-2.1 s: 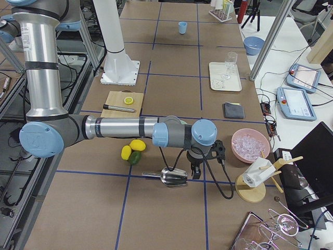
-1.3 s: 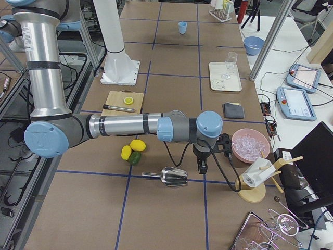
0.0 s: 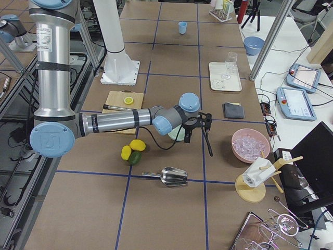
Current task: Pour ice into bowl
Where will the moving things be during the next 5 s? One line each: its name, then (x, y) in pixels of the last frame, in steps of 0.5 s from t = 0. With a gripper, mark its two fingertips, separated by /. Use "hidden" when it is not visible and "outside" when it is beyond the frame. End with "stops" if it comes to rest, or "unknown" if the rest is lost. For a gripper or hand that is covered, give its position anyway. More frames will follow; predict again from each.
light green bowl: (178, 131) (179, 132) (179, 133) (179, 130) (178, 125) (186, 106) (190, 87) (189, 71) (186, 63) (184, 61) (183, 61)
robot's left gripper: outside/(189, 2) outside/(186, 4) outside/(185, 3) outside/(184, 5) (183, 6)/(182, 11) (178, 15)/(178, 20) (175, 20)/(176, 25) (178, 24)/(178, 28) (179, 24)/(179, 30) (180, 28)/(180, 33) (182, 25)/(183, 30)
robot's right gripper: (190, 125)/(188, 140) (180, 128)/(178, 142) (176, 134)/(175, 147) (175, 140)/(175, 144) (174, 133)/(174, 133) (182, 116)/(182, 117) (185, 93)/(185, 93) (183, 76)/(183, 76) (180, 68)/(180, 69) (178, 66)/(178, 67) (178, 66)/(177, 66)

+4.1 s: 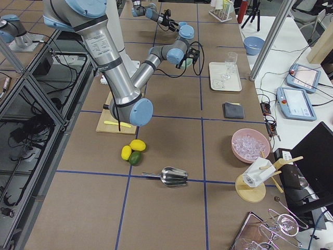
light green bowl: (185, 61) (184, 61) (183, 61) (181, 60) (181, 59) (180, 58) (179, 57) (178, 57) (178, 57) hidden hidden
light blue cup: (183, 28) (183, 27) (183, 27) (184, 26) (187, 24) (190, 22) (193, 21) (194, 20) (196, 19) (191, 23) (184, 31)
robot's left gripper: (179, 26)/(179, 31) (180, 27)/(181, 32) (183, 25)/(184, 30) (184, 26)/(185, 32) (185, 25)/(187, 31) (189, 25)/(190, 29) (196, 20)/(196, 24) (199, 17)/(198, 22) (200, 18)/(199, 23) (196, 24)/(194, 30) (188, 31)/(187, 37)
robot's right gripper: (179, 67)/(179, 68) (178, 66)/(178, 66) (177, 66)/(177, 66) (177, 66)/(176, 67) (175, 67)/(175, 68) (176, 65)/(176, 66) (176, 64)/(176, 64) (175, 63)/(175, 63) (177, 57)/(176, 62) (184, 54)/(181, 64) (189, 63)/(185, 73)

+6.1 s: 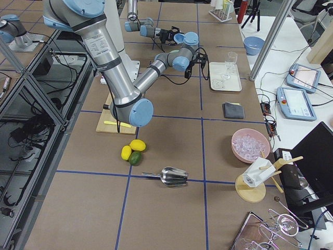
light blue cup: (179, 39) (179, 39) (179, 39) (178, 37) (178, 34) (178, 31) (177, 32) (177, 31) (180, 27) (182, 23) (183, 23)
robot's left gripper: (184, 34)/(183, 42) (183, 36)/(181, 42) (183, 35)/(182, 40) (184, 34)/(182, 39) (184, 33)/(182, 37) (184, 27)/(182, 34) (184, 27)/(181, 35) (183, 28)/(179, 35) (184, 20)/(182, 26) (185, 21)/(184, 25) (186, 24)/(185, 28)
robot's right gripper: (191, 67)/(188, 78) (191, 68)/(188, 78) (190, 67)/(187, 78) (190, 68)/(187, 79) (190, 68)/(187, 79) (189, 66)/(185, 76) (187, 62)/(184, 72) (185, 62)/(182, 72) (183, 58)/(180, 68) (178, 55)/(175, 64) (177, 56)/(174, 65)

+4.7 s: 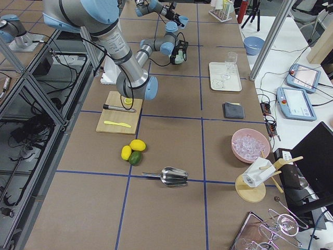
light green bowl: (177, 57) (177, 57) (177, 56) (179, 53) (182, 49) (183, 49) (183, 54) (182, 67) (181, 92) (179, 117) (179, 130)
light blue cup: (183, 21) (183, 24) (183, 25) hidden hidden hidden hidden hidden hidden (181, 29) (181, 29)
robot's left gripper: (185, 23)/(185, 26) (185, 26)/(185, 29) (185, 27)/(185, 30) (185, 27)/(185, 30) (185, 25)/(185, 30) (184, 23)/(184, 28) (185, 20)/(184, 25) (192, 15)/(190, 22) (201, 5)/(197, 13) outside/(197, 6) outside/(198, 6)
robot's right gripper: (177, 55)/(174, 64) (177, 57)/(174, 65) (175, 60)/(174, 63) (177, 57)/(177, 57) (181, 53)/(180, 54) (183, 53)/(182, 53) (181, 56)/(181, 56) (180, 69)/(180, 69) (183, 95)/(183, 95) (182, 128)/(182, 128) (177, 141)/(177, 142)

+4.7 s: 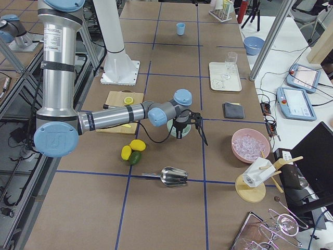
light green bowl: (179, 128) (178, 131) (178, 135) (177, 137) hidden hidden hidden hidden hidden hidden hidden
robot's left gripper: outside/(197, 6) outside/(198, 6) outside/(197, 6) outside/(195, 3) outside outside stops
robot's right gripper: (179, 136)/(179, 137) (178, 141)/(178, 143) (184, 134)/(184, 146) (189, 141)/(192, 157) (181, 151)/(181, 169) (174, 154)/(173, 172) (172, 156)/(171, 175) (177, 156)/(176, 174) (180, 154)/(179, 172) stops

